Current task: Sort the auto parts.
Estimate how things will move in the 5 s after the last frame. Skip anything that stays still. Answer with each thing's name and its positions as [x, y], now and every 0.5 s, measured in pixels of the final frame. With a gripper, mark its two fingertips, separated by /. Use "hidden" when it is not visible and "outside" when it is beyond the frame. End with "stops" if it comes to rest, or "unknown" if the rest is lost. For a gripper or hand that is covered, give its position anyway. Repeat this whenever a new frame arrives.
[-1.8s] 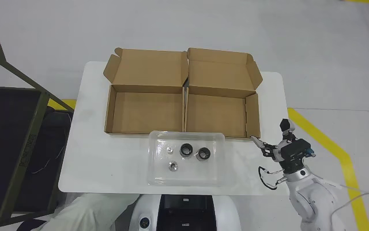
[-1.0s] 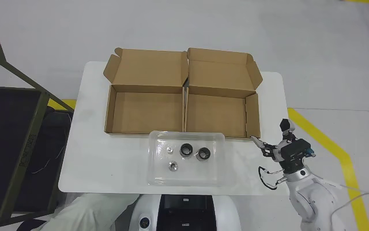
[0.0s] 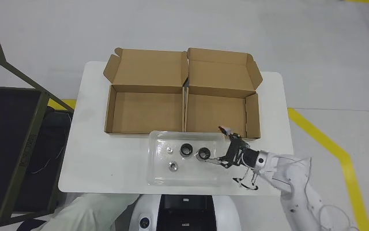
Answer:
dark metal cylindrical sleeve: [203, 154] [203, 154] [203, 154] [203, 154] [203, 154] [203, 154] [202, 153] [200, 149] [197, 145] [188, 137] [194, 121]
robot's right gripper: [205, 162]/[220, 126] [198, 171]/[207, 133] [199, 173]/[205, 137] [201, 173]/[206, 138] [202, 170]/[206, 138] [202, 168]/[205, 141] [200, 163]/[202, 148] [200, 160]/[203, 145] [197, 157]/[200, 140] [184, 144]/[190, 125] [183, 133]/[192, 110]

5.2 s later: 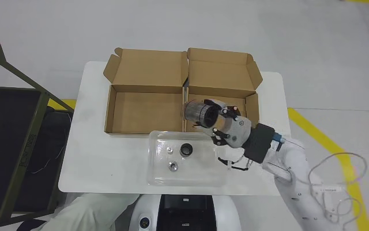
dark metal cylindrical sleeve: [201, 114] [223, 109] [216, 109] [205, 106] [201, 106] [201, 108] [200, 110] [200, 113] stops
robot's right gripper: [194, 125]/[206, 101] [216, 120]/[231, 96] [208, 121]/[221, 98] [197, 112]/[208, 94] [193, 111]/[202, 96] [193, 113]/[202, 101] [194, 114]/[202, 103] [194, 117]/[202, 106] [193, 118]/[201, 107] [193, 120]/[202, 106] [187, 122]/[198, 102]

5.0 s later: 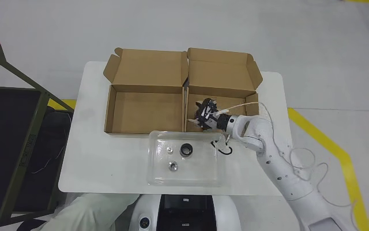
dark metal cylindrical sleeve: [186, 150] [186, 150] [186, 150] [186, 150] [186, 150] [186, 150] [186, 150] [186, 150] [184, 151] [182, 146] [182, 133]
robot's right gripper: [187, 122]/[198, 102] [189, 141]/[197, 116] [183, 164]/[189, 135] [185, 168]/[190, 139] [185, 169]/[190, 139] [186, 172]/[191, 139] [186, 168]/[191, 138] [182, 163]/[187, 139] [180, 157]/[183, 144] [176, 154]/[180, 140] [178, 141]/[183, 126]

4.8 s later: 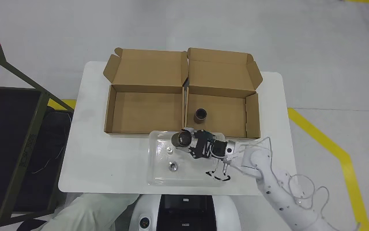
dark metal cylindrical sleeve: [181, 139] [185, 124] [191, 108] [207, 91] [215, 88] [208, 94] [207, 96] [216, 97] [223, 103] [222, 107] [219, 110]
robot's right gripper: [177, 146]/[181, 131] [178, 133]/[184, 117] [185, 117]/[193, 99] [203, 99]/[214, 78] [213, 96]/[224, 75] [198, 105]/[208, 86] [200, 101]/[210, 87] [209, 98]/[219, 87] [218, 104]/[227, 95] [214, 110]/[221, 102] [211, 114]/[218, 106]

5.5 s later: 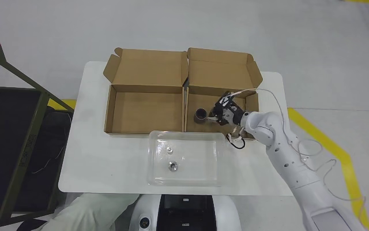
robot's right gripper: [207, 120]/[223, 101] [201, 121]/[220, 93] [196, 127]/[213, 94] [196, 127]/[213, 94] [196, 127]/[213, 94] [196, 127]/[213, 94] [192, 133]/[208, 99] [180, 163]/[187, 122] [180, 168]/[180, 132] [181, 172]/[178, 146] [177, 177]/[173, 154]

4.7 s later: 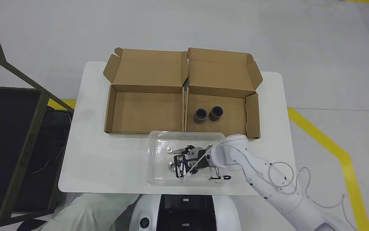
shiny silver metal bushing: [173, 166] [173, 166] [173, 166] [173, 161] [171, 147] [174, 129] [183, 110] [185, 102] [179, 103] [172, 103] [160, 106]
robot's right gripper: [180, 174]/[176, 149] [175, 179]/[171, 157] [171, 175]/[169, 161] [170, 167]/[169, 158] [168, 153]/[168, 143] [169, 134]/[171, 123] [182, 114]/[187, 102] [193, 103]/[198, 90] [186, 106]/[191, 92] [169, 108]/[173, 97] [156, 108]/[159, 100]

